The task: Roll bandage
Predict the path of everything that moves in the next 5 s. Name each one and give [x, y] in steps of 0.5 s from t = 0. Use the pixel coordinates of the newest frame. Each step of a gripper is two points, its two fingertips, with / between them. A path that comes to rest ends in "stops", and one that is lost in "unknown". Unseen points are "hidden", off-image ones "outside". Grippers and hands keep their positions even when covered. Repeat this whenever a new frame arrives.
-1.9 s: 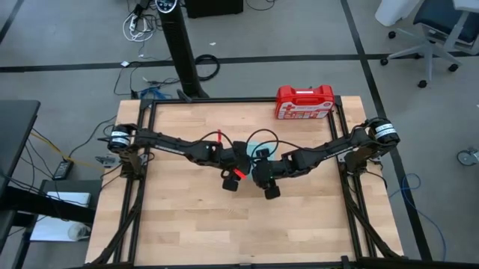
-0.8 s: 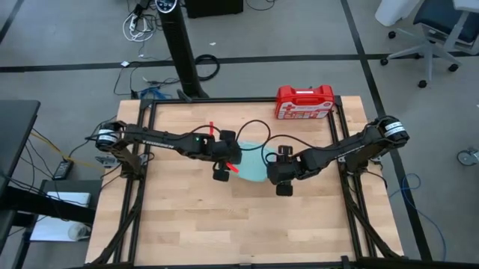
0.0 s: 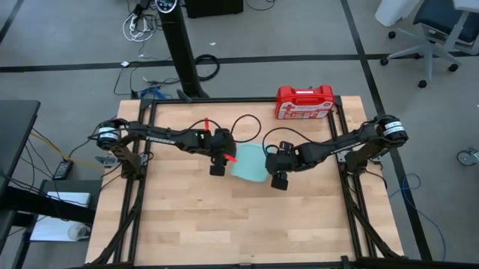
teal container lid: [252, 162] [252, 162] [252, 162] [252, 161] [254, 158] [254, 156] [255, 155] [255, 155] [254, 155] [252, 152] [251, 151]
robot's right gripper: [272, 172]/[274, 162] [272, 167]/[274, 157] [279, 183]/[279, 174] [264, 196]/[263, 187] [259, 190]/[258, 182] [258, 184]/[257, 176] [256, 191]/[255, 182] [279, 175]/[280, 167] [274, 173]/[276, 166] [269, 170]/[271, 163] [275, 165]/[277, 158]

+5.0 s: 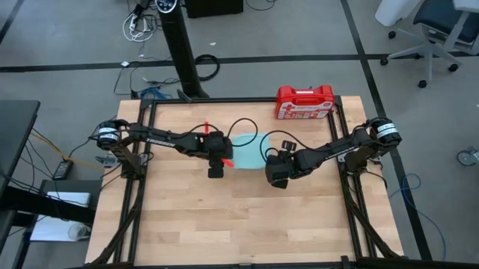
teal container lid: [251, 151] [251, 151] [253, 148] [258, 141] [260, 139] [261, 138] [260, 138] [256, 138] [255, 138] stops
robot's left gripper: [225, 153]/[225, 161] [227, 134]/[227, 142] [232, 133]/[231, 141] [234, 145]/[233, 153] [236, 149]/[234, 157] [240, 148]/[237, 156] [243, 150]/[239, 157] [246, 159]/[243, 167] [238, 155]/[236, 163] [237, 152]/[234, 159] [238, 158]/[235, 165]
robot's right gripper: [275, 165]/[277, 158] [269, 168]/[271, 161] [269, 162]/[271, 156] [273, 157]/[274, 150] [276, 160]/[278, 153] [266, 163]/[268, 155] [266, 163]/[268, 155] [266, 163]/[268, 156] [266, 167]/[268, 160] stops

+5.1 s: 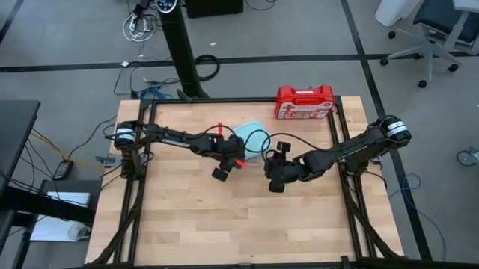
teal container lid: [251, 140] [245, 149] stops
clear plastic container: [254, 147] [248, 158] [247, 158] [246, 159] [246, 159] [244, 160] stops
robot's left gripper: [238, 159]/[235, 166] [237, 172]/[233, 179] [233, 170]/[230, 178] [228, 169]/[225, 177] [232, 172]/[228, 179] [230, 172]/[226, 180] [231, 170]/[227, 177] [223, 169]/[219, 176] [217, 158]/[214, 166] [225, 169]/[221, 176] [229, 174]/[225, 180]

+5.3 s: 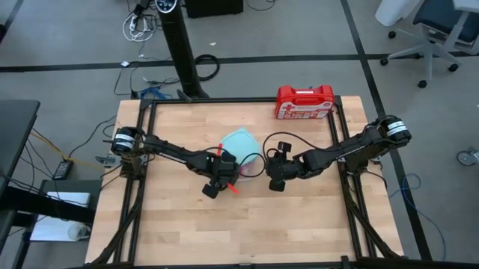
robot's left gripper: [228, 174]/[224, 181] [227, 170]/[223, 177] [219, 167]/[216, 174] [205, 148]/[202, 156] [207, 148]/[205, 155] [211, 146]/[211, 153] [212, 141]/[212, 147] [211, 139]/[211, 144] [216, 138]/[215, 146] [224, 141]/[221, 147] [225, 140]/[223, 145]
robot's right gripper: [267, 167]/[268, 160] [267, 167]/[268, 160] [271, 159]/[273, 153] [271, 149]/[273, 142] [270, 150]/[272, 144] [270, 151]/[271, 144] [270, 151]/[271, 145] [268, 151]/[268, 144] [268, 152]/[267, 145] [266, 148]/[266, 140] [265, 148]/[265, 141]

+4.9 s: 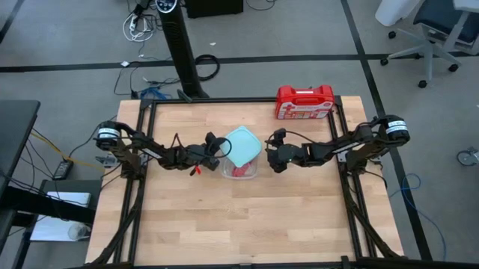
teal container lid: [241, 146] [241, 146] [241, 147] [241, 153] [241, 161] stops
robot's left gripper: [225, 140]/[223, 145] [225, 144]/[224, 146] [223, 143]/[223, 144] [223, 148]/[223, 149] [223, 157]/[222, 158] [223, 160]/[222, 161] [222, 159]/[222, 160] [222, 157]/[222, 160] [217, 149]/[217, 153] [216, 150]/[217, 155] [209, 151]/[213, 156]
robot's right gripper: [265, 149]/[265, 142] [264, 148]/[264, 141] [263, 147]/[264, 140] [265, 147]/[265, 140] [262, 156]/[262, 149] [258, 164]/[259, 157] [254, 169]/[254, 161] [254, 171]/[254, 163] [254, 170]/[254, 162] [253, 168]/[254, 160] [253, 166]/[254, 158]

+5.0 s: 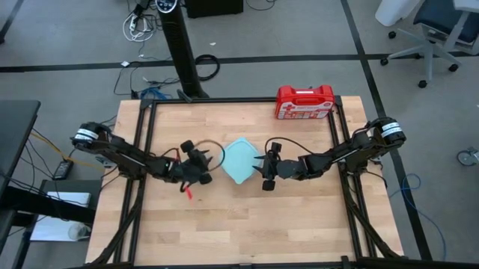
robot's left gripper: [209, 151]/[213, 156] [208, 161]/[211, 166] [217, 173]/[219, 179] [226, 173]/[227, 179] [225, 161]/[227, 167] [225, 162]/[226, 169] [228, 167]/[227, 174] [238, 175]/[237, 180] [242, 178]/[240, 183] [240, 173]/[239, 177] [237, 171]/[237, 173]
robot's right gripper: [253, 166]/[254, 158] [251, 164]/[252, 156] [252, 151]/[254, 143] [254, 151]/[256, 145] [250, 140]/[251, 136] [244, 137]/[245, 135] [245, 136]/[246, 133] [244, 134]/[245, 131] [243, 137]/[244, 134] [244, 137]/[245, 135] [247, 138]/[248, 135]

